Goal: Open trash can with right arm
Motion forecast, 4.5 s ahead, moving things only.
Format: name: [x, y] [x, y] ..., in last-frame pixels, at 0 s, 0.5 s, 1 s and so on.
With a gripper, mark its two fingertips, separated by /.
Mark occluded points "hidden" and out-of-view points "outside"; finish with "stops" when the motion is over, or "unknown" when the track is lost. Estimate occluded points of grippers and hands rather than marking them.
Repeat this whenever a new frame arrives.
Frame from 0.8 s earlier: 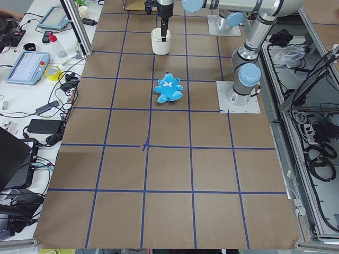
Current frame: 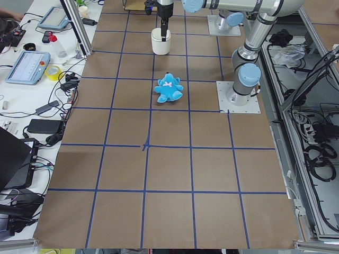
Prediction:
left gripper: [159, 21]/[160, 21] [159, 25]/[160, 25] [159, 29]/[160, 29] [159, 32]/[160, 32] [159, 33]/[160, 33] [160, 29]/[161, 29] [160, 25]/[162, 25] [160, 23]/[161, 23] stops

